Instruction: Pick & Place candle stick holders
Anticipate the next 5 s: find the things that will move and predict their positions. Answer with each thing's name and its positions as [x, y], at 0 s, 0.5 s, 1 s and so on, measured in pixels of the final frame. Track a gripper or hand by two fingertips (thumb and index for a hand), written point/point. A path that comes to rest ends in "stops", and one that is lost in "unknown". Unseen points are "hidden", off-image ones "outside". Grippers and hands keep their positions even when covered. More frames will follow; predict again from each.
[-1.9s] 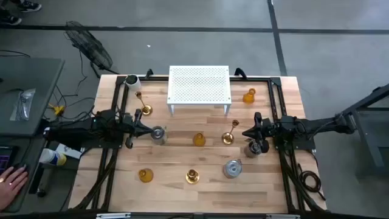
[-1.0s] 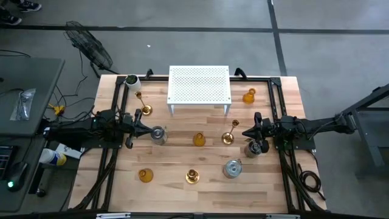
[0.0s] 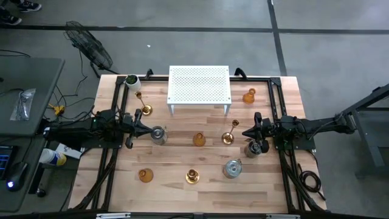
robot's right gripper: [242, 134]/[242, 134] [242, 134]/[242, 134] [242, 134]/[242, 134] [242, 134]/[242, 134] [242, 134]/[242, 134] [242, 134]/[242, 134] [242, 134]/[242, 134] [242, 134]/[242, 134] [241, 131]/[241, 130] [238, 135]/[238, 127] [234, 135]/[234, 126]

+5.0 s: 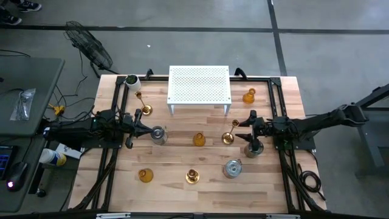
tall gold candlestick holder: [230, 132] [230, 132] [230, 132] [230, 132] [230, 132] [228, 129] [228, 110] [225, 89] [222, 69] [220, 56] [222, 55]
robot's right gripper: [234, 135]/[234, 126] [230, 135]/[230, 126] [230, 131]/[230, 124] [230, 129]/[230, 127] [230, 128]/[230, 128] [227, 126]/[227, 125] [228, 108]/[228, 108] [223, 72]/[224, 72] [221, 56]/[222, 56] [221, 47]/[222, 47] [222, 47]/[222, 47]

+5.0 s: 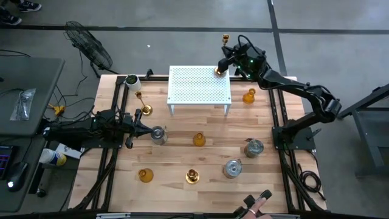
robot's right gripper: [222, 47]/[222, 47] [222, 47]/[222, 47] [222, 47]/[223, 47] [219, 49]/[225, 46] [217, 53]/[226, 46] [226, 76]/[234, 67] [248, 105]/[257, 99] [265, 125]/[275, 119] [264, 142]/[274, 137] [262, 145]/[272, 140] [261, 146]/[272, 143]

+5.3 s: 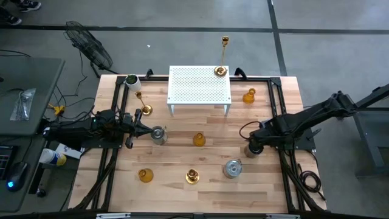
steel coffee pot: [253, 148] [244, 150] [228, 145] [230, 143] [234, 142] [236, 142] [237, 142] [238, 142] stops
robot's right gripper: [261, 148]/[272, 145] [251, 150]/[262, 149] [236, 144]/[246, 143] [237, 142]/[246, 141] [242, 139]/[252, 136] [243, 139]/[253, 136] [246, 139]/[251, 137] [247, 138]/[250, 137] stops

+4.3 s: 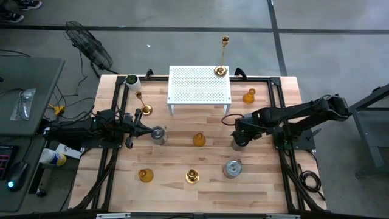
steel coffee pot: [239, 142] [240, 142] [241, 142] [242, 142] [241, 141] [235, 136] [227, 127] [221, 111] [221, 96] [221, 89] [221, 85]
robot's right gripper: [248, 139]/[250, 138] [249, 138]/[249, 138] [251, 138]/[251, 138] [251, 138]/[251, 138] [249, 137]/[249, 137] [245, 134]/[245, 134] [238, 124]/[238, 124] [231, 107]/[231, 107] [229, 90]/[229, 90] [228, 84]/[228, 84] [228, 81]/[228, 81]

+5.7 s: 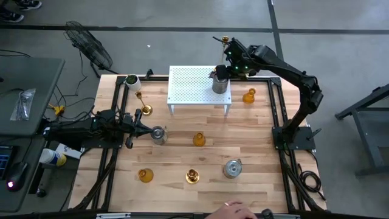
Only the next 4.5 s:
hand on the right: [225, 205]/[243, 202] [227, 205]/[245, 202] [229, 205]/[246, 203] [227, 206]/[244, 203] [227, 206]/[244, 204] outside outside outside outside [244, 215]/[261, 217]
robot's right gripper: [227, 77]/[227, 77] [231, 76]/[231, 76] [231, 76]/[231, 76] [229, 76]/[229, 76] [227, 76]/[228, 76] [228, 75]/[233, 74] [243, 86]/[249, 85] [249, 99]/[256, 98] [248, 95]/[260, 94] [246, 95]/[258, 95]

